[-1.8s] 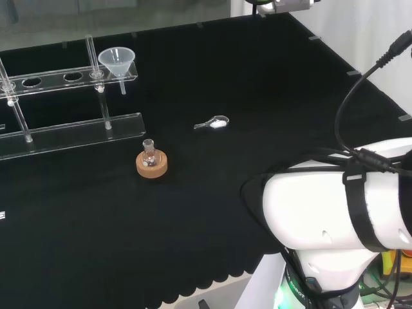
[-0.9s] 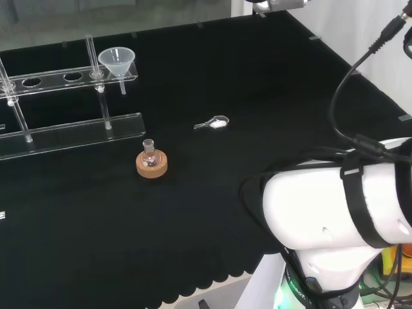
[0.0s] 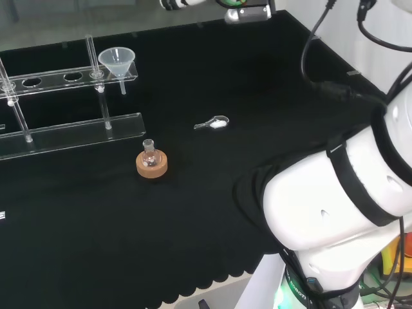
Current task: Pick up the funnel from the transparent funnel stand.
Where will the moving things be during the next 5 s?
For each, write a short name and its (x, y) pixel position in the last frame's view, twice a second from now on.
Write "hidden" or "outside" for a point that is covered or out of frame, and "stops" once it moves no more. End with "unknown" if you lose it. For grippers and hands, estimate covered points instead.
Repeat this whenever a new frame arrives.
robot's hand: outside outside outside (104, 4) (92, 15) (85, 24) (86, 29) (88, 41) (87, 48) (85, 51) (86, 52)

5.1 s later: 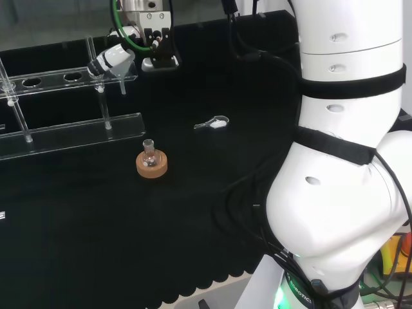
translucent plastic funnel: (118, 64) (118, 64) (118, 64) (118, 64) (118, 64) (118, 64) (118, 63) (118, 63) (118, 58) (118, 52) (118, 39)
robot's hand: (87, 52) (87, 53) (92, 55) (93, 55) (104, 61) (110, 64) (115, 63) (115, 63) (118, 64) (118, 56) (118, 42)

